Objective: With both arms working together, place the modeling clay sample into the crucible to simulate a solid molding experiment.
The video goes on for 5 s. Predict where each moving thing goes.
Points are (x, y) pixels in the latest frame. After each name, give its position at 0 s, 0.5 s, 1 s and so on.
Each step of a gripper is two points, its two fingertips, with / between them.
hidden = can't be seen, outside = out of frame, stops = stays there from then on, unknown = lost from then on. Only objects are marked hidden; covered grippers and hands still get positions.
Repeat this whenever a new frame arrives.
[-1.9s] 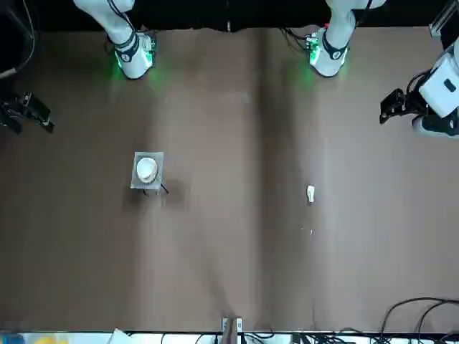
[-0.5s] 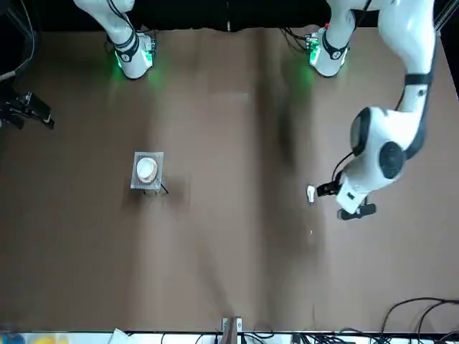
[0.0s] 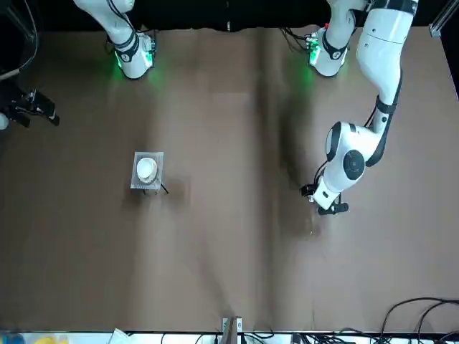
white clay piece: (311, 193) hidden hidden hidden hidden hidden hidden (283, 186) (256, 166) (239, 155) (229, 150)
left gripper: (57, 126)/(60, 120) (57, 130)/(58, 123) (62, 128)/(64, 122) (68, 122)/(69, 116) (72, 120)/(74, 113) (78, 119)/(79, 112) (83, 118)/(84, 112) (86, 120)/(87, 114) (85, 127)/(87, 121) (103, 145)/(104, 140) (121, 162)/(121, 157)
right gripper: (303, 196)/(310, 193) (303, 193)/(313, 193) (305, 192)/(313, 192) (307, 192)/(313, 191) (307, 192)/(313, 191) (299, 191)/(306, 189) (291, 190)/(298, 187) (276, 183)/(284, 179) (249, 164)/(257, 159) (232, 153)/(239, 148) (221, 148)/(229, 143)

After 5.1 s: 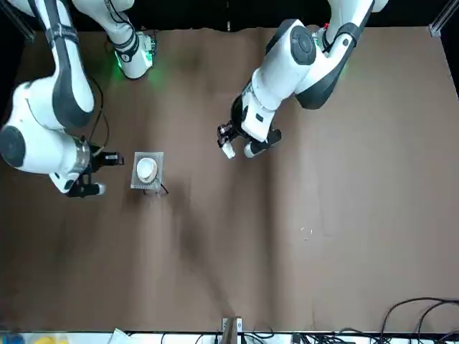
white clay piece: (227, 149) (223, 148) (222, 148) (222, 148) (222, 148) (222, 149) (222, 150) (222, 150) (222, 151) (221, 148) (219, 143)
white round crucible: (146, 168) (146, 168) (146, 168) (146, 168) (146, 168) (147, 167) (150, 160) (176, 149) (202, 148) (210, 150) (212, 153)
left gripper: (123, 164)/(123, 159) (133, 167)/(133, 162) (138, 171)/(138, 166) (141, 170)/(141, 165) (143, 171)/(142, 166) (143, 170)/(142, 165) (146, 164)/(145, 159) (171, 153)/(170, 147) (196, 150)/(196, 145) (205, 151)/(205, 146) (207, 153)/(207, 148)
right gripper: (220, 147)/(228, 142) (215, 145)/(224, 140) (214, 145)/(222, 140) (214, 146)/(222, 140) (214, 146)/(222, 140) (214, 147)/(222, 141) (214, 148)/(223, 142) (214, 148)/(223, 142) (215, 149)/(223, 144) (214, 145)/(222, 141) (212, 140)/(220, 136)

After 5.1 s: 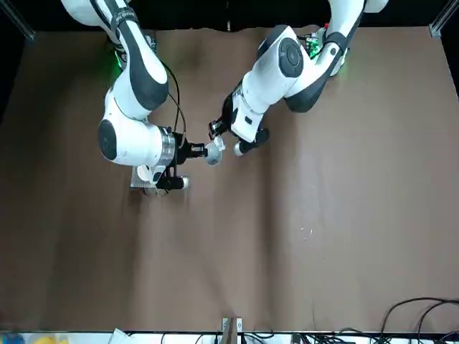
white clay piece: (219, 142) (217, 144) (216, 147) (214, 148) (208, 151) (184, 163) (153, 166) (146, 166) stops
white round crucible: (212, 154) (214, 151) (216, 148) (215, 148) (209, 152) (185, 165) (153, 167) (148, 167) stops
left gripper: (207, 154)/(207, 149) (209, 150)/(209, 145) (211, 146)/(211, 141) (210, 147)/(210, 142) (203, 151)/(203, 146) (179, 164)/(178, 159) (148, 168)/(147, 164) (141, 168)/(140, 164) stops
right gripper: (212, 139)/(219, 135) (211, 141)/(219, 137) (211, 143)/(218, 139) (212, 150)/(220, 144) (240, 168)/(240, 161) (277, 177)/(282, 176) (301, 175)/(305, 173) (333, 154)/(334, 148) (357, 136)/(356, 127) stops

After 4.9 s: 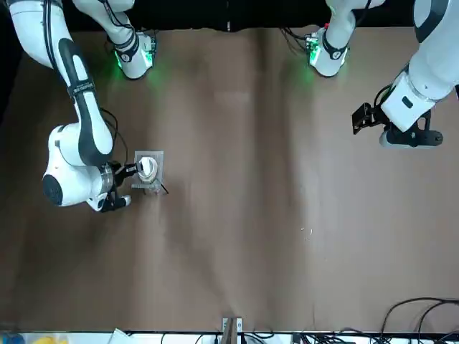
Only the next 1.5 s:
left gripper: (141, 171)/(139, 164) (139, 171)/(138, 164) (130, 177)/(128, 169) (119, 179)/(118, 171)
right gripper: (354, 135)/(354, 125) (356, 133)/(356, 124) (358, 130)/(357, 121) (360, 127)/(359, 118)

